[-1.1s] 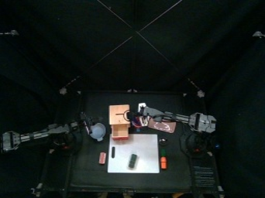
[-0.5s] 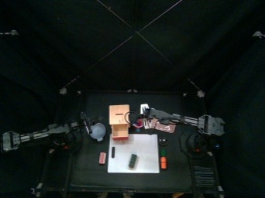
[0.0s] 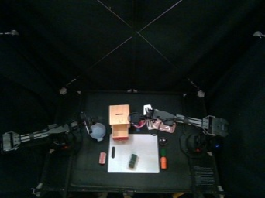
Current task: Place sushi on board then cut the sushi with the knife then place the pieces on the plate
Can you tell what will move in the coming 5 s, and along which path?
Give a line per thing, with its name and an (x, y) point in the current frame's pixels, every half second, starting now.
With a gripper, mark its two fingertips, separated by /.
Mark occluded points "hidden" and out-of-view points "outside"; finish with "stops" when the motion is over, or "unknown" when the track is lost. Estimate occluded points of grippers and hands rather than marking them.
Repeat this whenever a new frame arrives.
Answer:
red plastic knife: (140, 122) (138, 122) (139, 122) (139, 122) (140, 125) (140, 129) (141, 133) (137, 136) (133, 139) stops
robot's left gripper: (101, 118)/(101, 119) (101, 118)/(101, 118) (100, 118)/(100, 118) (100, 118)/(100, 118) (101, 117)/(101, 117) (103, 121)/(103, 121) (109, 125)/(109, 134) (118, 132)/(117, 143) (126, 135)/(125, 145) stops
robot's right gripper: (147, 119)/(146, 116) (147, 119)/(147, 115) (147, 119)/(147, 116) (146, 118)/(146, 117) (149, 120)/(149, 119) (150, 128)/(150, 126) (150, 135)/(150, 134) (150, 139)/(150, 138) stops

